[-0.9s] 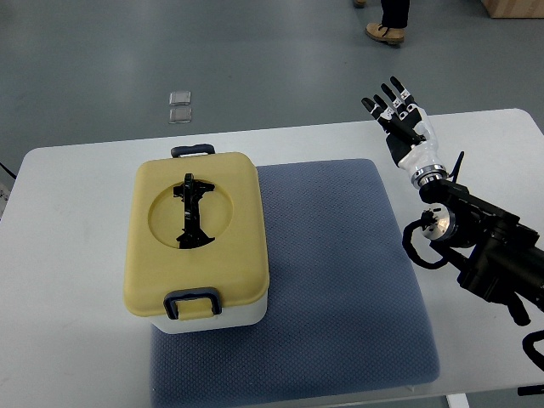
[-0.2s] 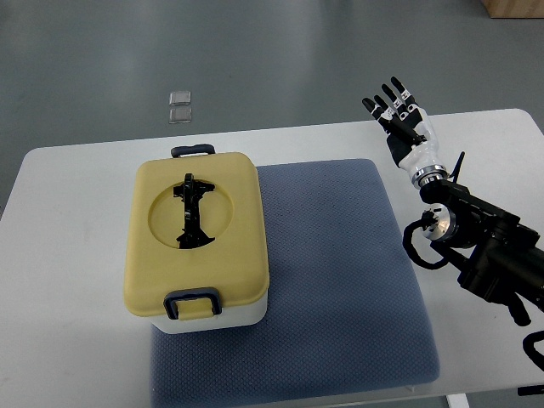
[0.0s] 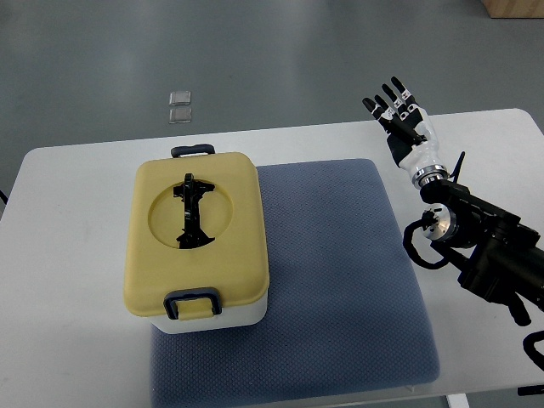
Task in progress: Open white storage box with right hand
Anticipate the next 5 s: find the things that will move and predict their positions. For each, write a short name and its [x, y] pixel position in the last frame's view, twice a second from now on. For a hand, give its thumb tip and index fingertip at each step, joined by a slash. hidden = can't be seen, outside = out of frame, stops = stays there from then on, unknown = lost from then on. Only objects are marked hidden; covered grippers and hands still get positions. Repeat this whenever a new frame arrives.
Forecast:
yellow lid with black handle: [196, 232] [196, 232] [196, 232] [196, 232] [196, 232] [196, 232] [196, 232] [196, 232] [196, 232] [195, 224] [215, 168]
white and black robot hand: [365, 101]/[383, 86] [366, 100]/[384, 85] [359, 82]/[378, 55] [313, 120]/[293, 95] [268, 159]/[208, 135] [230, 199]/[138, 179] [220, 217]/[150, 211] [207, 219]/[158, 220] [207, 214]/[177, 223] [201, 204]/[175, 214] [226, 142]/[198, 148]

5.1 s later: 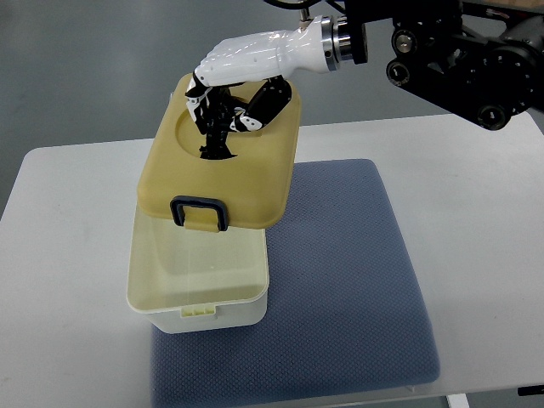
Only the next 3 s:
yellow lid with black handle: [221, 153] [323, 139] [343, 169] [333, 212] [332, 218] stops
white and black robot hand: [233, 127]/[204, 131] [336, 118]/[312, 114] [356, 152]/[333, 146] [344, 199]/[325, 194] [335, 224]/[301, 177] [326, 183]/[315, 123] [361, 130]/[373, 96]

